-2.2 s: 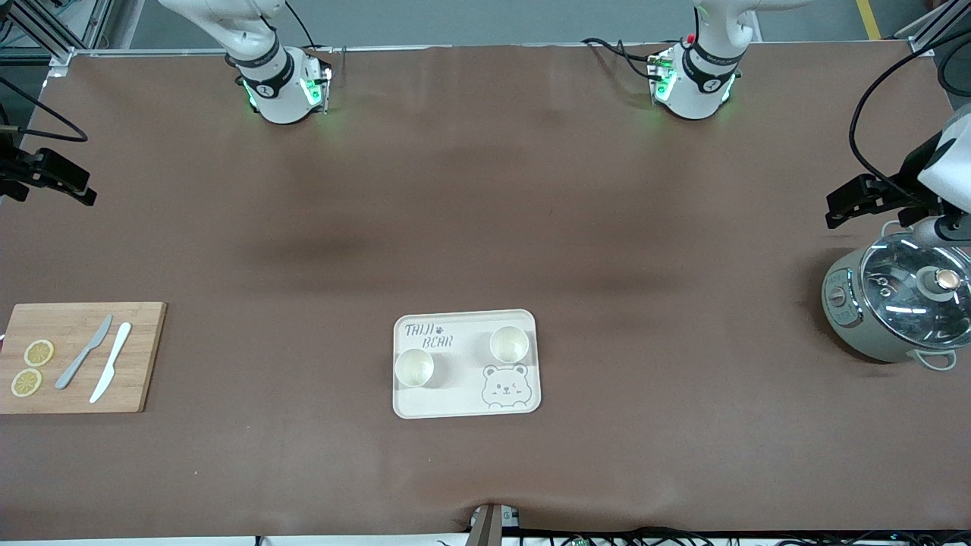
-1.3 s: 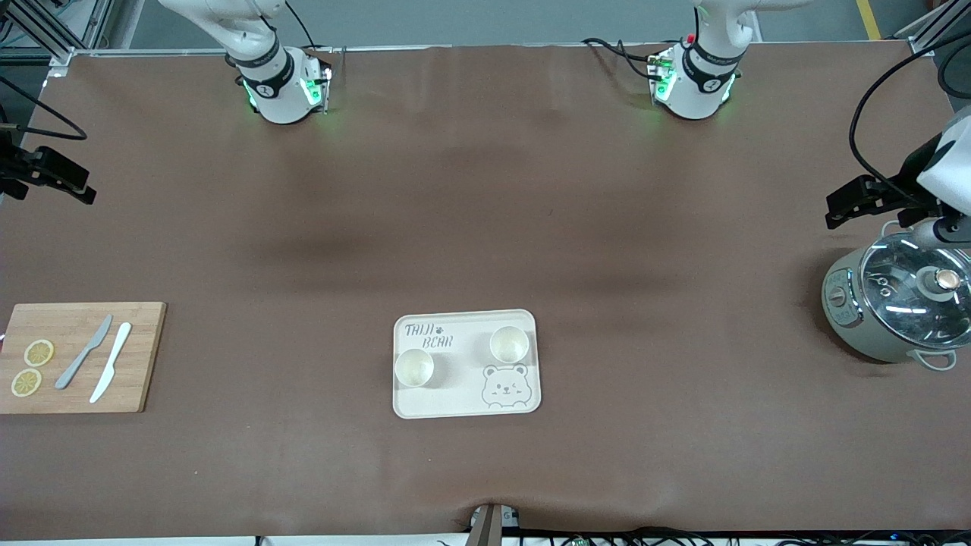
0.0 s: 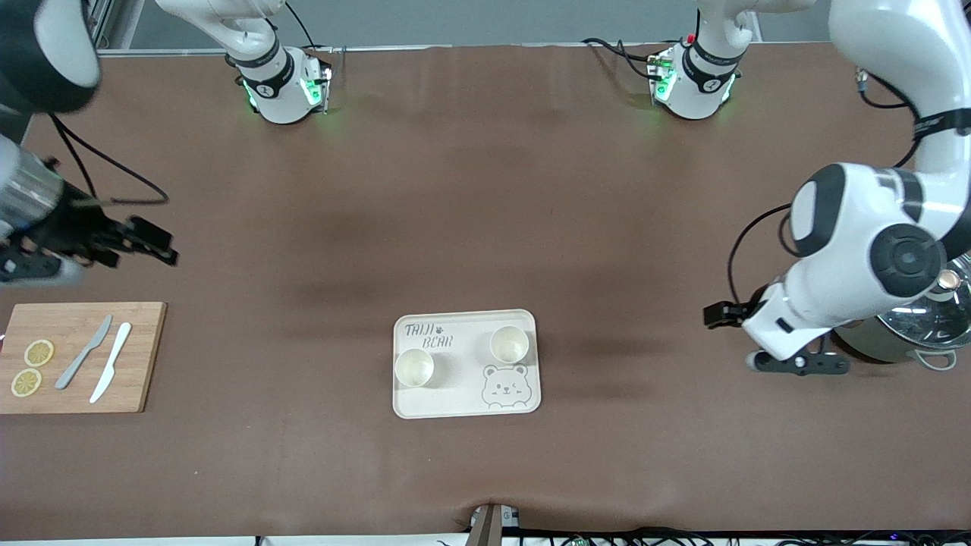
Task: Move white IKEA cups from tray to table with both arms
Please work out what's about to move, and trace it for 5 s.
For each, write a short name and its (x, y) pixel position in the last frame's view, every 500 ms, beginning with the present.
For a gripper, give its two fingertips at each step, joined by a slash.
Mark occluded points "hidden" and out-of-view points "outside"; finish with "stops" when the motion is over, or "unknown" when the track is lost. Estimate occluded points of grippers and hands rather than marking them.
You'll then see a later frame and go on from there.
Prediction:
white cup: (414, 369) (414, 369) (414, 369) (414, 369) (414, 369) (414, 369) (413, 369) (412, 369) (411, 369) (371, 359) (307, 349)
white cup: (508, 344) (508, 344) (508, 344) (508, 344) (508, 344) (508, 344) (521, 345) (538, 347) (582, 347) (653, 353) (722, 359)
robot's left gripper: (709, 324)/(761, 326) (622, 339)/(667, 334) (550, 339)/(591, 331) (523, 342)/(563, 335) (512, 343)/(551, 337) (506, 337)/(529, 333) (512, 337)/(513, 337) (536, 350)/(537, 350) (593, 348)/(594, 348) (669, 358)/(670, 359) (739, 363)/(740, 364)
robot's right gripper: (124, 266)/(178, 263) (249, 336)/(298, 339) (310, 371)/(353, 378) (355, 371)/(396, 378) (368, 368)/(410, 372) (370, 366)/(412, 368) (377, 368)/(417, 369) (394, 371)/(404, 372) (398, 371)/(400, 372) (395, 364)/(397, 365) (289, 349)/(291, 349)

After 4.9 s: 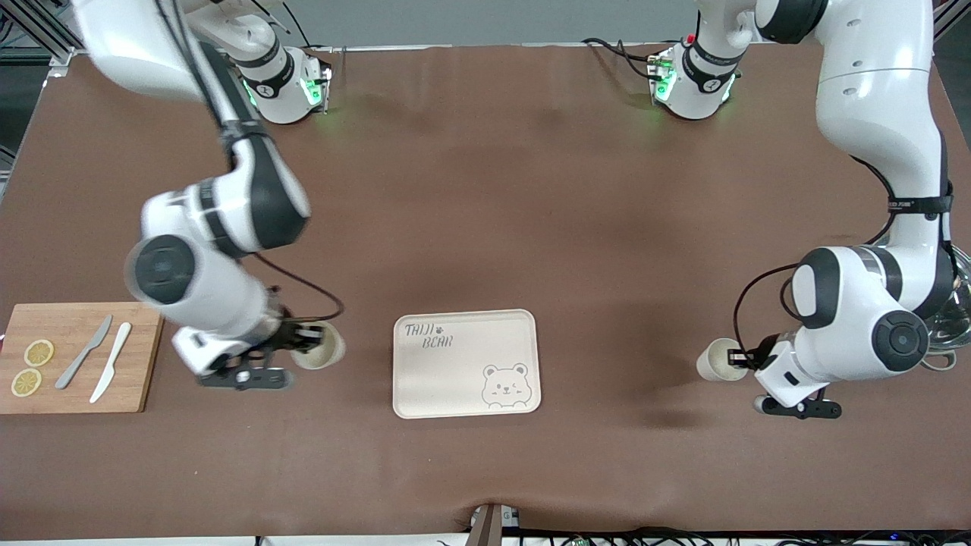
white cup: (319, 347) (221, 361) (214, 378) (221, 386) (225, 388) stops
robot's left gripper: (734, 364)/(736, 364) (743, 360)/(744, 360) (740, 359)/(741, 359) (734, 360)/(747, 361) (732, 366)/(774, 367) (754, 354)/(801, 356) (786, 324)/(839, 326) (819, 295)/(877, 298) (842, 267)/(904, 270) (871, 233)/(937, 236) (871, 231)/(938, 233)
robot's right gripper: (306, 347)/(308, 348) (205, 367)/(207, 367) (200, 385)/(202, 384) (207, 392)/(209, 392) (216, 397)/(218, 397) (215, 399)/(224, 397) (196, 402)/(234, 393) (184, 384)/(226, 376) (129, 323)/(179, 320) (51, 194)/(114, 193) (38, 152)/(104, 154)

